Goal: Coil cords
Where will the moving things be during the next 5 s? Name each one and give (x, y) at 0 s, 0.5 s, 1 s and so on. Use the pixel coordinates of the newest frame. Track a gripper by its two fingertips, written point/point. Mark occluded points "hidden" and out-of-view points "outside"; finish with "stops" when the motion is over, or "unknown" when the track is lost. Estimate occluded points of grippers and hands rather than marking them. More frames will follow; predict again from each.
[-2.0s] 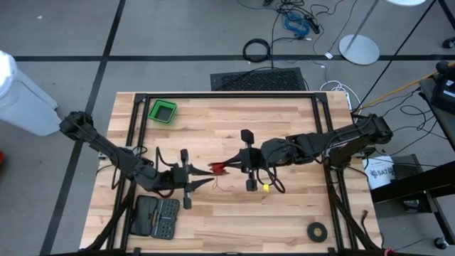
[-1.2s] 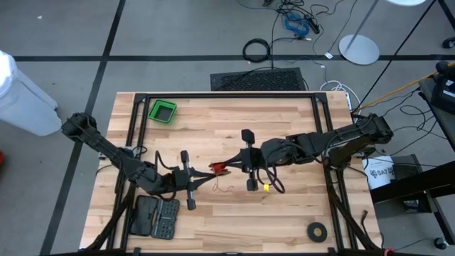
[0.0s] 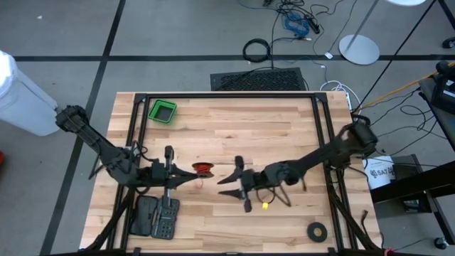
spool of red wire: (203, 170) (203, 171) (201, 171) (200, 171) (199, 175) (197, 173) (196, 173) (200, 179) (205, 186) (208, 198) (213, 204)
robot's left gripper: (198, 176)/(198, 176) (198, 177)/(198, 177) (195, 182)/(195, 182) (195, 178)/(195, 178) (193, 181)/(193, 181) (190, 183)/(190, 183) (190, 179)/(190, 179) (195, 186)/(195, 186) (198, 190)/(198, 190) (201, 203)/(201, 204) (208, 209)/(208, 209)
robot's right gripper: (220, 192)/(218, 185) (200, 196)/(199, 187) (202, 192)/(202, 185) (198, 192)/(197, 185) (201, 188)/(201, 188) (224, 179)/(224, 179) (228, 181)/(228, 181) (228, 172)/(228, 172) (222, 168)/(222, 168) (219, 173)/(219, 173) (219, 182)/(219, 182)

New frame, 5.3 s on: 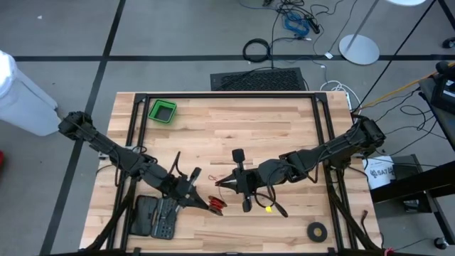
spool of red wire: (216, 206) (218, 202) (213, 191) (213, 198) (218, 211) (222, 216) (225, 207) (227, 199) (224, 192) (222, 187) (224, 194)
robot's left gripper: (208, 208)/(208, 208) (210, 204)/(210, 204) (205, 195)/(205, 195) (202, 201)/(202, 201) (208, 212)/(208, 212) (215, 229)/(215, 229) (219, 217)/(219, 217) (218, 202)/(218, 202) (217, 193)/(217, 193) (216, 189)/(216, 189) (216, 198)/(216, 198)
robot's right gripper: (216, 183)/(216, 183) (218, 184)/(218, 184) (241, 188)/(241, 188) (234, 182)/(234, 182) (224, 167)/(224, 167) (214, 173)/(214, 173) (218, 192)/(218, 192) (231, 198)/(231, 198) (241, 199)/(241, 199) (247, 193)/(247, 193) (239, 185)/(239, 185)

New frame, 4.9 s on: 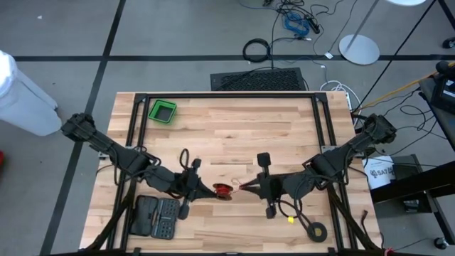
spool of red wire: (223, 192) (227, 200) (232, 205) (231, 211) (232, 214) (232, 214) (231, 217) (230, 219) (237, 218) (242, 215) (241, 215)
robot's left gripper: (216, 195)/(216, 195) (219, 204)/(219, 204) (225, 209)/(225, 209) (223, 215)/(223, 215) (223, 216)/(223, 216) (223, 217)/(223, 217) (222, 218)/(222, 218) (221, 219)/(221, 219) (229, 222)/(229, 222) (234, 216)/(234, 216) (233, 216)/(233, 216)
robot's right gripper: (240, 189)/(240, 189) (233, 179)/(233, 179) (223, 179)/(223, 179) (224, 185)/(224, 185) (225, 192)/(225, 192) (224, 192)/(224, 192) (227, 197)/(225, 193) (228, 184)/(226, 180) (224, 167)/(222, 163) (230, 169)/(229, 165) (235, 176)/(234, 172)

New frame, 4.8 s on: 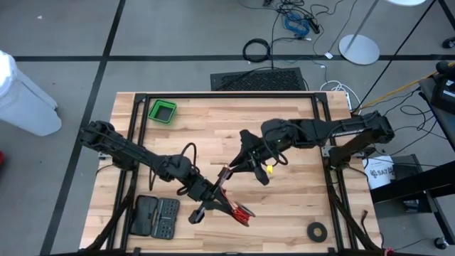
spool of red wire: (242, 214) (238, 215) (238, 213) (239, 210) (240, 208) (241, 207) (241, 206) (239, 204) (238, 199) (238, 194) (238, 192)
robot's left gripper: (234, 216)/(234, 216) (230, 217)/(230, 217) (229, 213)/(229, 213) (231, 210)/(231, 210) (232, 210)/(232, 210) (232, 209)/(232, 209) (233, 208)/(233, 208) (232, 207)/(232, 207) (229, 200)/(229, 200) (229, 197)/(229, 197) (230, 195)/(230, 195)
robot's right gripper: (231, 172)/(230, 168) (236, 170)/(235, 166) (230, 171)/(230, 167) (226, 172)/(227, 165) (221, 169)/(223, 159) (219, 165)/(221, 159) (221, 160)/(221, 160) (225, 169)/(225, 169) (229, 176)/(229, 176) (233, 190)/(233, 190) (235, 193)/(235, 193)

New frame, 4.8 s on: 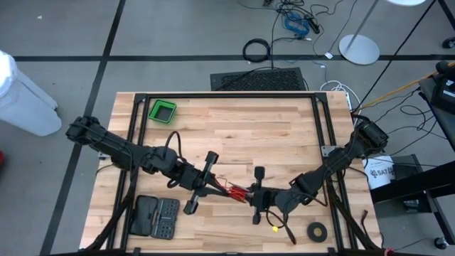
spool of red wire: (238, 193) (237, 191) (231, 187) (231, 183) (228, 182) (226, 180) (230, 189) (235, 199) stops
robot's left gripper: (229, 196)/(229, 196) (229, 194)/(229, 194) (223, 191)/(223, 191) (224, 187)/(224, 187) (219, 183)/(219, 183) (218, 183)/(218, 183) (223, 192)/(223, 192) (227, 202)/(227, 202) (228, 207)/(228, 207) (228, 209)/(228, 209) (227, 203)/(227, 203)
robot's right gripper: (234, 192)/(234, 192) (240, 191)/(240, 191) (252, 195)/(252, 195) (266, 200)/(266, 200) (278, 205)/(278, 205) (272, 192)/(272, 192) (257, 182)/(257, 182) (242, 179)/(242, 179) (228, 177)/(228, 177) (225, 179)/(225, 179) (228, 185)/(228, 185)

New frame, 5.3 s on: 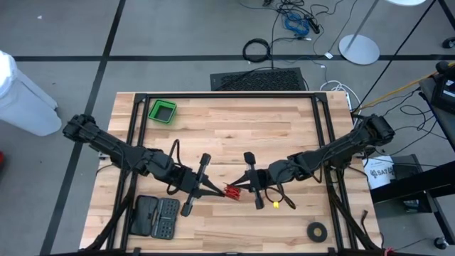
spool of red wire: (232, 192) (232, 185) (231, 182) (231, 184) (235, 190) (236, 194) (237, 198) (239, 201) (243, 202) stops
robot's left gripper: (224, 196)/(224, 196) (225, 189)/(225, 189) (225, 186)/(225, 186) (224, 189)/(224, 189) (227, 193)/(227, 193) (229, 198)/(229, 198) (227, 203)/(227, 203) (231, 205)/(231, 205) (234, 207)/(234, 207) (237, 203)/(237, 203) (235, 207)/(235, 207)
robot's right gripper: (230, 187)/(230, 187) (241, 193)/(241, 193) (250, 193)/(250, 193) (249, 180)/(249, 180) (241, 180)/(241, 180) (232, 180)/(232, 180) (233, 188)/(233, 188) (233, 187)/(233, 187) (233, 186)/(233, 186) (233, 186)/(233, 186) (236, 189)/(235, 186)

